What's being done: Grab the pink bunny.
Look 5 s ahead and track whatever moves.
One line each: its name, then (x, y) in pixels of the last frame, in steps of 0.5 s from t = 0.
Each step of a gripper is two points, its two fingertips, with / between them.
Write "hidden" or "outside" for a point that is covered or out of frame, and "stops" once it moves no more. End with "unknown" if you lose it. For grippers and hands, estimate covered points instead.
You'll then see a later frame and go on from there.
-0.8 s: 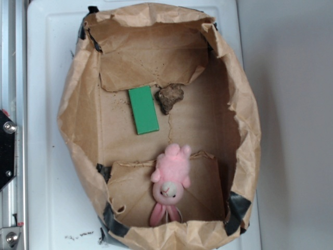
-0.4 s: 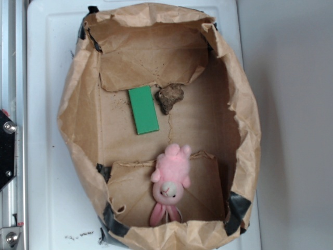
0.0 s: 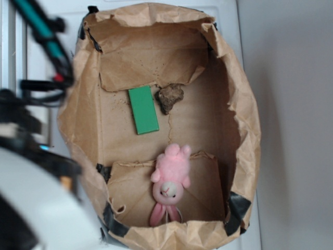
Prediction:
pink plush bunny: (171, 182) (171, 182) (171, 182) (171, 182) (171, 182) (171, 182) (171, 182) (170, 183) (170, 183) (175, 130) (171, 97)
black robot gripper: outside outside outside (142, 157)/(190, 138) (145, 166)/(194, 151) (147, 175)/(194, 164) (153, 182)/(191, 173) (158, 184)/(186, 176) (159, 183)/(183, 175) (167, 138)/(189, 121) (168, 110)/(187, 89)

